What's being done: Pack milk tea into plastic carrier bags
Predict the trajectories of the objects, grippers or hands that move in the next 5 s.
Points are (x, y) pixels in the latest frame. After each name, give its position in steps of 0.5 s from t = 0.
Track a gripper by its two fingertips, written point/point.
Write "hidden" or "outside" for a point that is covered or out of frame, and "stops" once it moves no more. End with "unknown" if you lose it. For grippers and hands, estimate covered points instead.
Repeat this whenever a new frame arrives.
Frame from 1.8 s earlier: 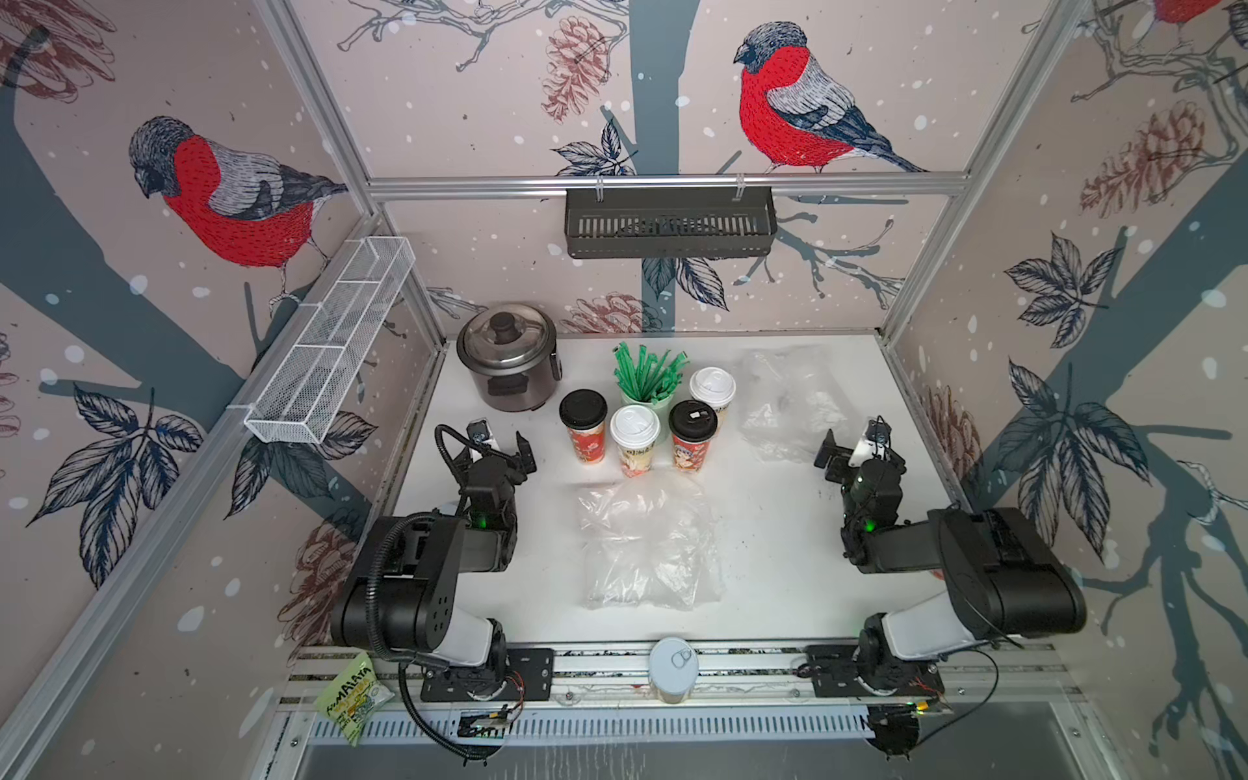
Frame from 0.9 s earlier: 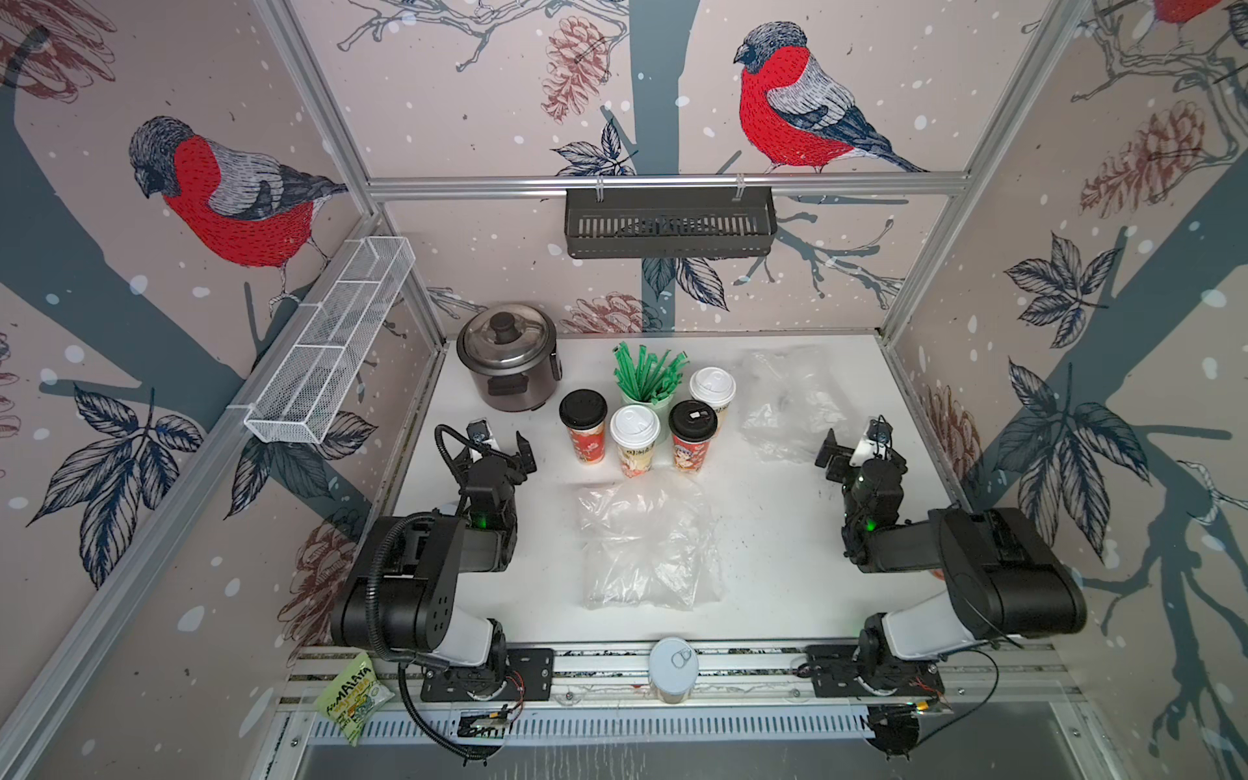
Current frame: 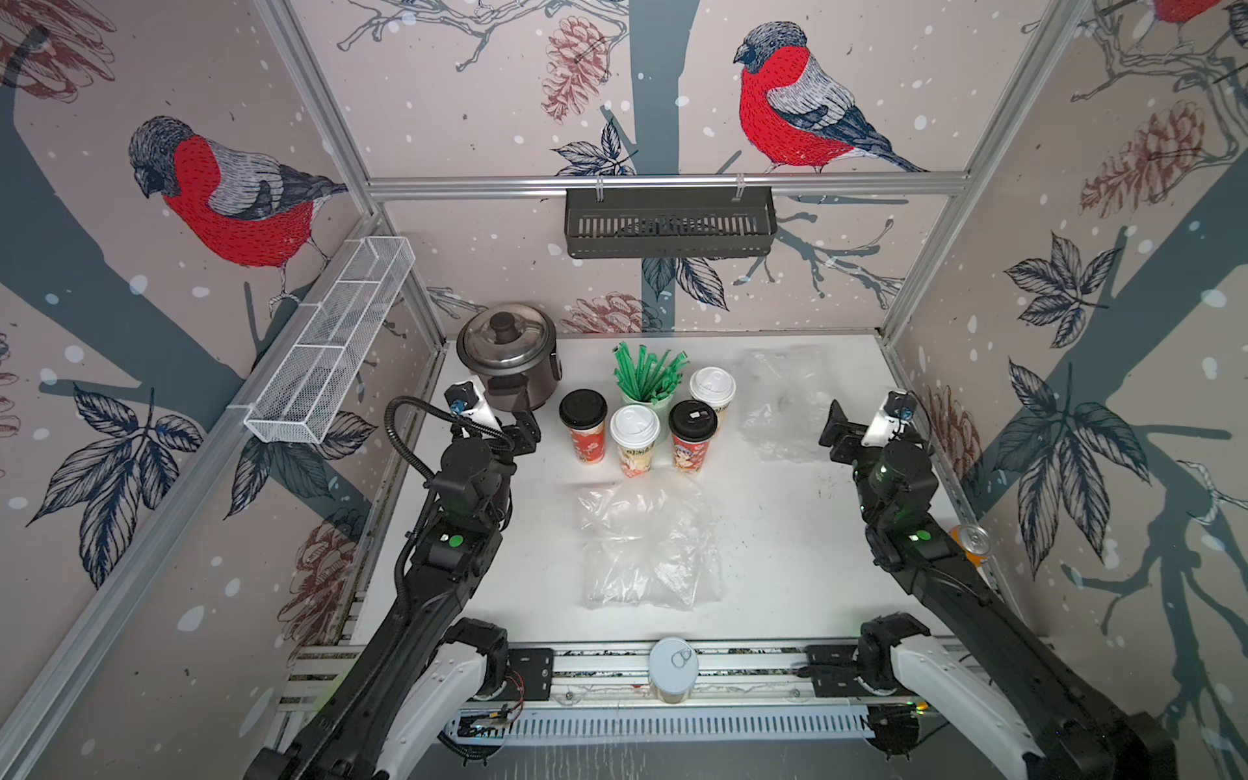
robot's left gripper: (486, 397)/(525, 390) (613, 477)/(643, 485) (684, 520)/(718, 530) (692, 536)/(730, 545) (702, 536)/(722, 540) (694, 523)/(696, 524) (647, 518)/(649, 519) (631, 510)/(633, 510) stops
robot's right gripper: (834, 403)/(885, 414) (811, 415)/(854, 422) (812, 421)/(854, 429) (816, 424)/(859, 433) (821, 425)/(866, 435) (793, 422)/(830, 424) (709, 421)/(749, 407) (678, 430)/(718, 409) (671, 429)/(711, 408) stops

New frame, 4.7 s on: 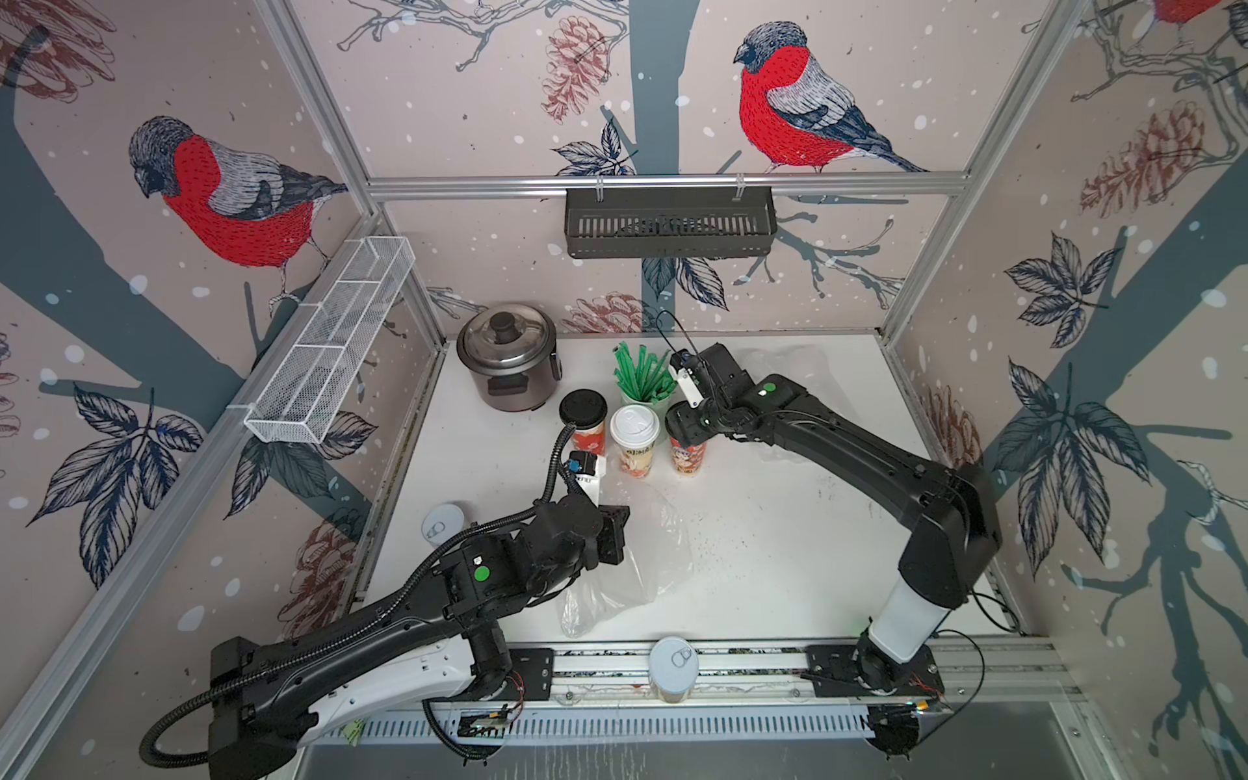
clear plastic carrier bag: (626, 556) (635, 549) (643, 542) (656, 541) (660, 541) (653, 542) (647, 543) (640, 542) (633, 539) (629, 533) (629, 528)
red printed cup with black lid: (686, 437) (701, 420) (716, 404) (707, 427) (705, 458) (700, 492) (687, 512) (672, 523) (658, 534) (643, 540) (632, 540)
robot's left gripper: (625, 510)/(629, 511) (625, 510)/(628, 511) (640, 501)/(642, 501) (656, 488)/(657, 488) (652, 481)/(653, 481) (650, 486)/(651, 486) (644, 492)/(645, 492) (642, 493)/(643, 493) (635, 490)/(636, 490) stops
robot's right gripper: (671, 427)/(704, 410) (677, 421)/(708, 405) (718, 398)/(752, 384) (730, 408)/(760, 393) (721, 448)/(749, 433) (718, 483)/(744, 469) (706, 495)/(729, 484) (690, 507)/(711, 499) (681, 512)/(699, 507) (664, 515)/(682, 512) (648, 522)/(666, 518)

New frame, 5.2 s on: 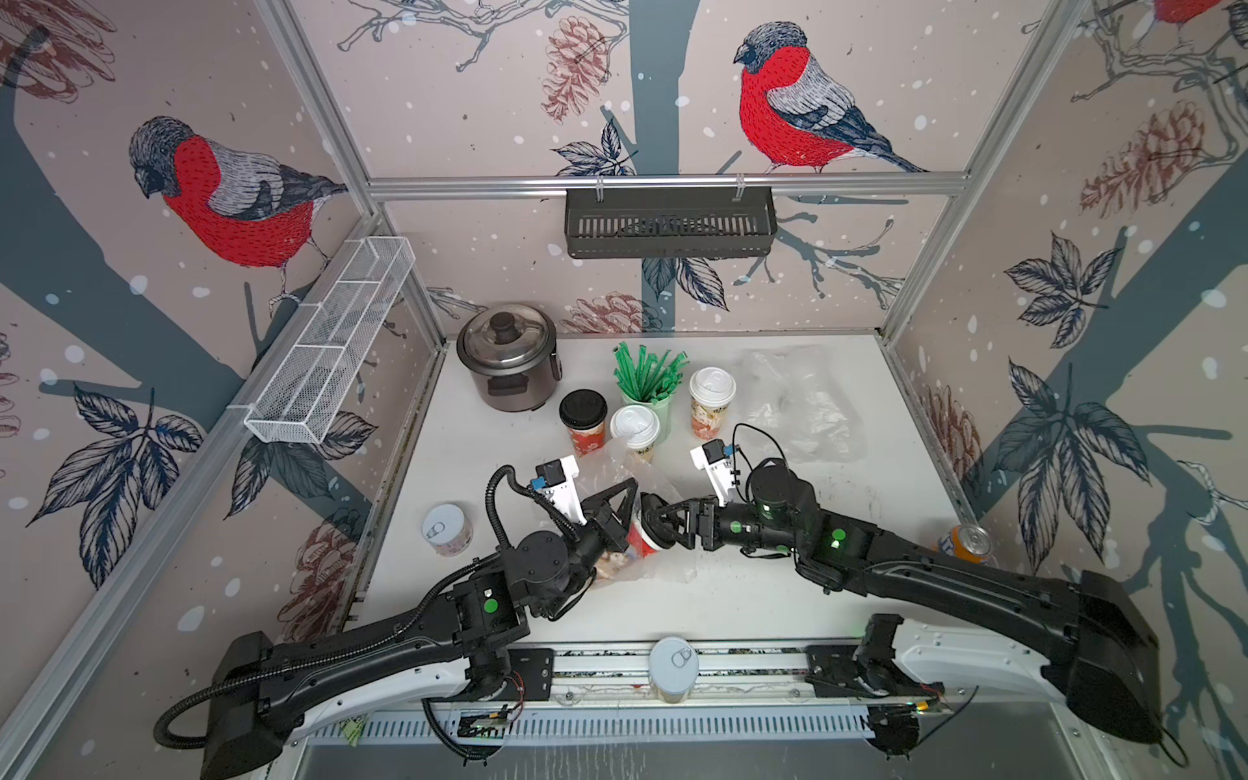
clear plastic carrier bag: (630, 526) (631, 523) (631, 520) (641, 523) (646, 529) (647, 536) (647, 543) (645, 548) (634, 548) stops
red printed cup with black lid: (628, 538) (627, 537) (626, 537) (646, 545) (661, 553) (657, 565) (652, 575) (649, 575) (640, 579) stops
robot's left gripper: (635, 481)/(635, 481) (632, 475)/(633, 474) (635, 470)/(635, 470) (635, 471)/(635, 471) (641, 487)/(642, 486) (626, 500)/(627, 500) (613, 505)/(614, 505) (600, 513)/(601, 513) (587, 521)/(588, 520) stops
robot's right gripper: (649, 517)/(666, 513) (649, 518)/(666, 515) (638, 520)/(657, 516) (654, 526)/(684, 517) (673, 551)/(708, 532) (654, 552)/(695, 523) (644, 542)/(687, 508) (667, 494)/(711, 469) (652, 513)/(689, 488) (694, 421)/(736, 409) (702, 381)/(742, 372)

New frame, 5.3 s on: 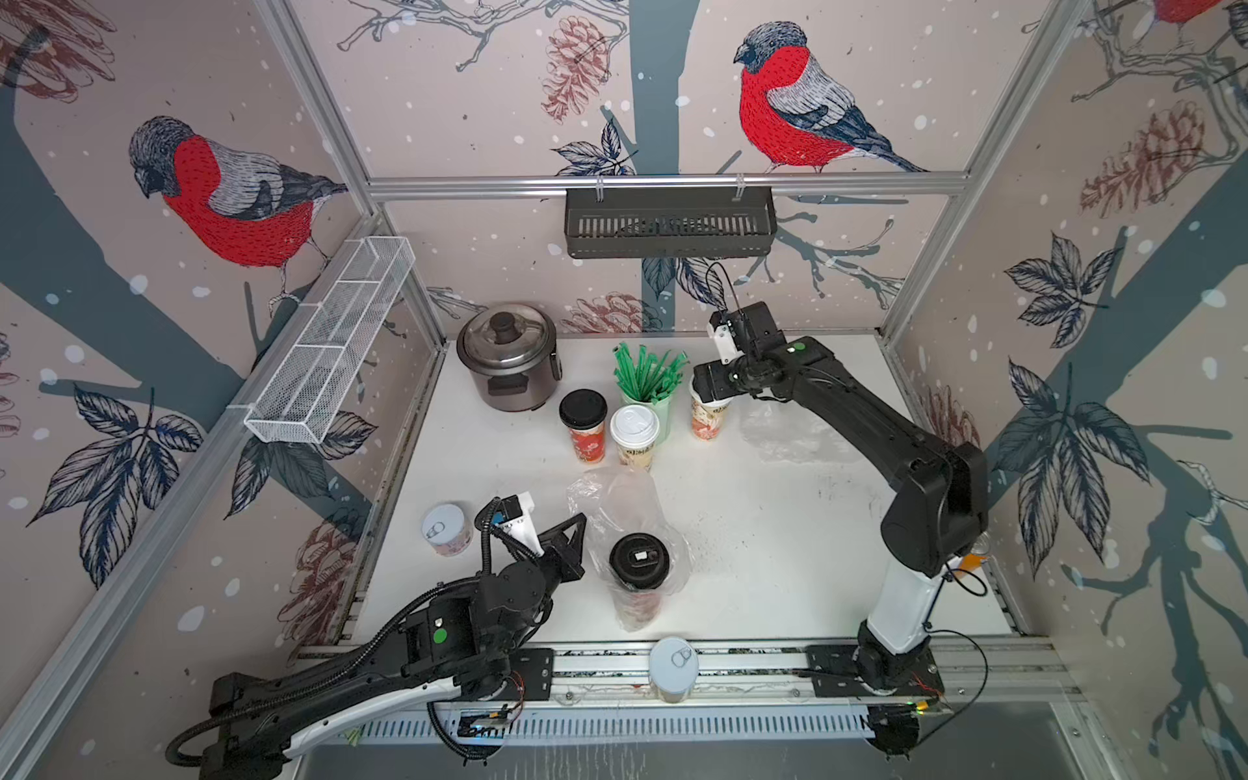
cream printed cup with white lid: (710, 402) (710, 402) (710, 402) (725, 390) (694, 394) (647, 444) (643, 468) (634, 485) (629, 505) stops
robot's right gripper: (694, 386)/(733, 376) (694, 389)/(729, 379) (699, 387)/(729, 378) (719, 376)/(752, 366) (693, 391)/(729, 373) (646, 452)/(678, 425) (643, 471)/(674, 445) (627, 482)/(657, 456) (618, 506)/(646, 481) (603, 508)/(640, 477) (637, 500)/(678, 468)

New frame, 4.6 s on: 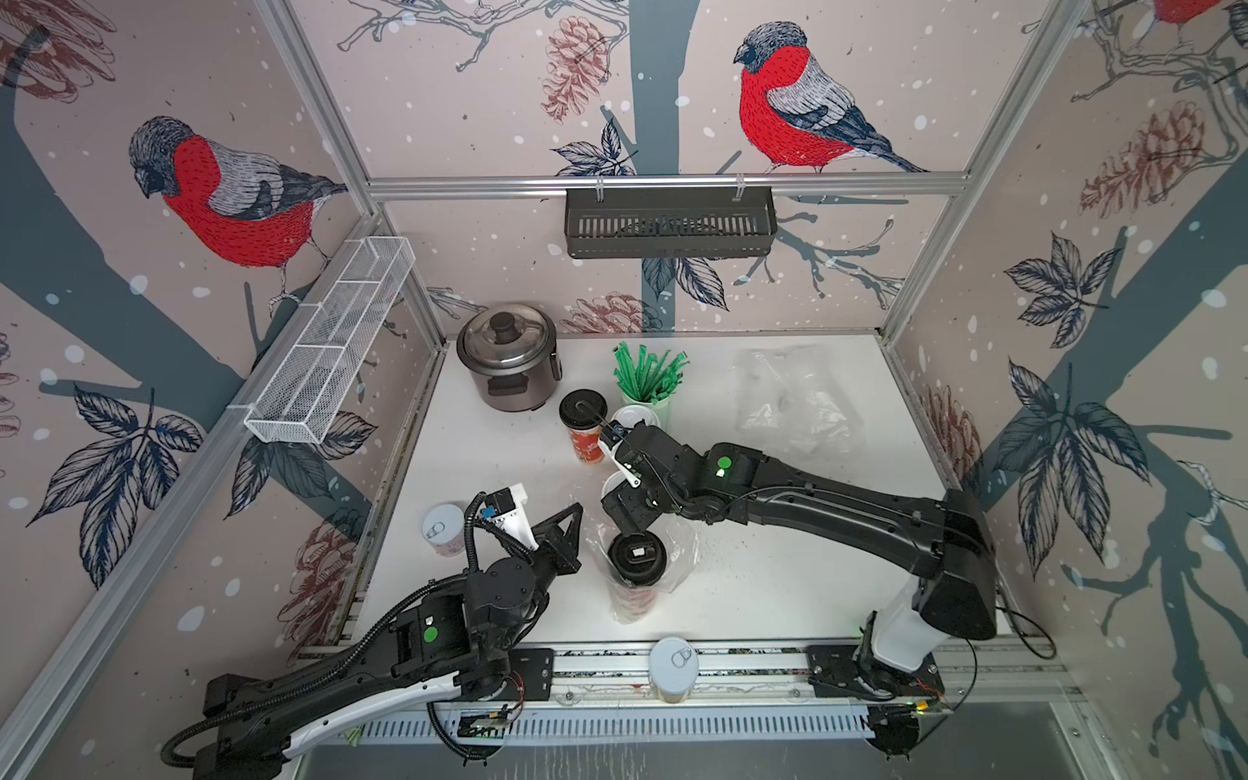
clear plastic carrier bag: (636, 544) (639, 541) (643, 539) (651, 534) stops
red printed cup with black lid: (636, 573) (637, 570) (639, 566) (649, 562) (660, 558) stops
cream printed cup with white lid: (628, 511) (630, 510) (631, 509) (641, 507) (652, 505) stops
robot's left gripper: (579, 507)/(580, 506) (579, 507)/(580, 507) (586, 506)/(587, 506) (597, 494)/(598, 494) stops
robot's right gripper: (606, 508)/(643, 476) (648, 509)/(687, 480) (674, 502)/(676, 500) (697, 490)/(698, 490) (724, 488)/(725, 487) (719, 492)/(727, 490) (689, 467)/(729, 452) (704, 388)/(732, 384) (682, 358)/(692, 357) (670, 361)/(682, 359) (669, 358)/(670, 358)

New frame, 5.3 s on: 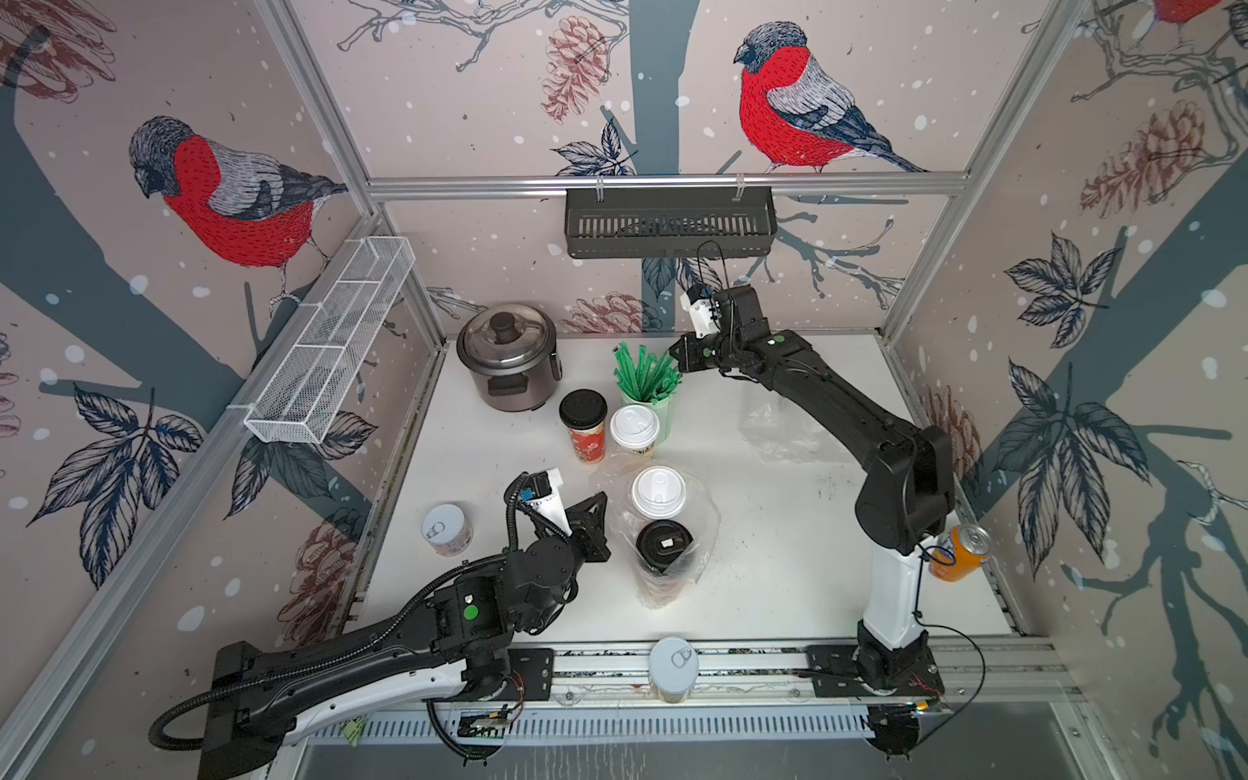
green straw: (659, 374) (673, 355) (681, 409) (665, 455) (651, 479) (643, 483) (643, 477) (645, 477) (639, 475) stops
robot's right gripper: (669, 351)/(670, 351) (695, 329)/(697, 328) (705, 395)/(706, 394) (682, 451)/(683, 450) (661, 461)/(662, 460) (654, 466)/(656, 465) (659, 445)/(660, 444) (669, 445)/(670, 444) (656, 447)/(657, 446) (640, 429)/(642, 428) (650, 422)/(651, 421)

